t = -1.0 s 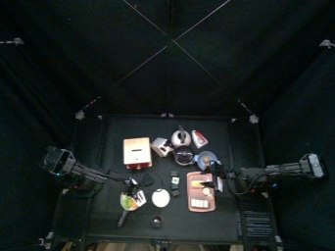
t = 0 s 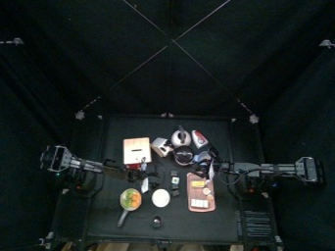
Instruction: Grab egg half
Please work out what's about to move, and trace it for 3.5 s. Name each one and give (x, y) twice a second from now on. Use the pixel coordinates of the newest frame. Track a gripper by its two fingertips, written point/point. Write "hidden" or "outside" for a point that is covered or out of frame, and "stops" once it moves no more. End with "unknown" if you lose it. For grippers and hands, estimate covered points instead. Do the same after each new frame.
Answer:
robot's left gripper: (161, 178)/(162, 189) (160, 169)/(158, 181) (142, 169)/(139, 181) stops
robot's right gripper: (192, 172)/(195, 164) (192, 175)/(197, 173) (195, 183)/(204, 179) (198, 191)/(205, 184) (200, 194)/(208, 188) stops

